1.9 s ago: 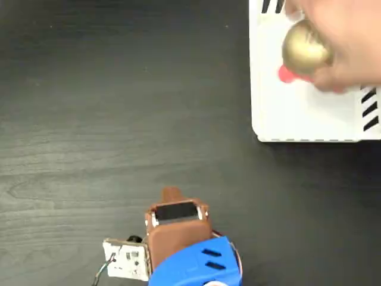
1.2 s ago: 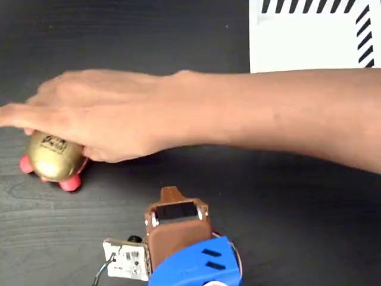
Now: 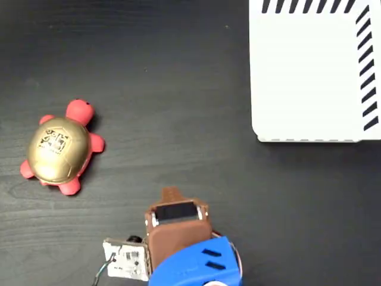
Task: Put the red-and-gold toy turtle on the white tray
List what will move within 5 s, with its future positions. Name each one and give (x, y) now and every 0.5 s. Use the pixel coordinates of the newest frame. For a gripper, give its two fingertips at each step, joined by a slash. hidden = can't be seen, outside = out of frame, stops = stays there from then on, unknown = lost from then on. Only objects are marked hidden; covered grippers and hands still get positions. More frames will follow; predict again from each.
brown robot gripper: (174, 188)/(166, 188) (174, 188)/(166, 188) (174, 188)/(166, 188) (174, 188)/(166, 188) (174, 188)/(166, 188) (171, 186)/(163, 187) (166, 182)/(158, 183) (135, 157)/(121, 162) (100, 130)/(80, 139) (95, 128)/(60, 143) (95, 129)/(44, 150)

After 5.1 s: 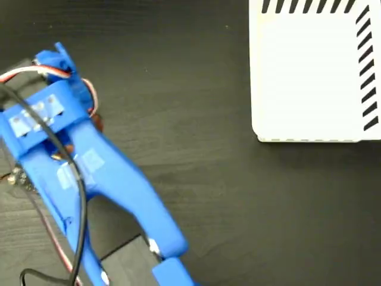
red-and-gold toy turtle: (62, 148) (62, 148) (63, 148) (69, 149) (70, 138) (110, 94) (217, 33) (286, 36) (321, 45) (317, 53) (315, 56)
brown robot gripper: (95, 130)/(39, 153) (97, 136)/(38, 156) (99, 141)/(38, 160) (97, 141)/(44, 160) (95, 130)/(45, 150) (136, 87)/(82, 106) (246, 31)/(188, 33) (313, 39)/(258, 28) (346, 51)/(294, 34) (342, 58)/(290, 42) (343, 60)/(288, 45)

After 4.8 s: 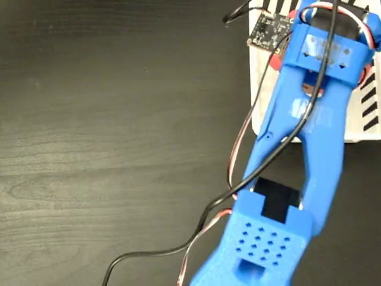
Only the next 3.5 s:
red-and-gold toy turtle: (317, 54) (312, 59) (309, 62) (306, 63) (304, 65) stops
brown robot gripper: (342, 60)/(289, 45) (345, 61)/(285, 44) (306, 58)/(256, 45) (246, 52)/(214, 45) (185, 47)/(172, 46) (179, 137)/(171, 137) (183, 189)/(176, 189) (185, 189)/(177, 189)

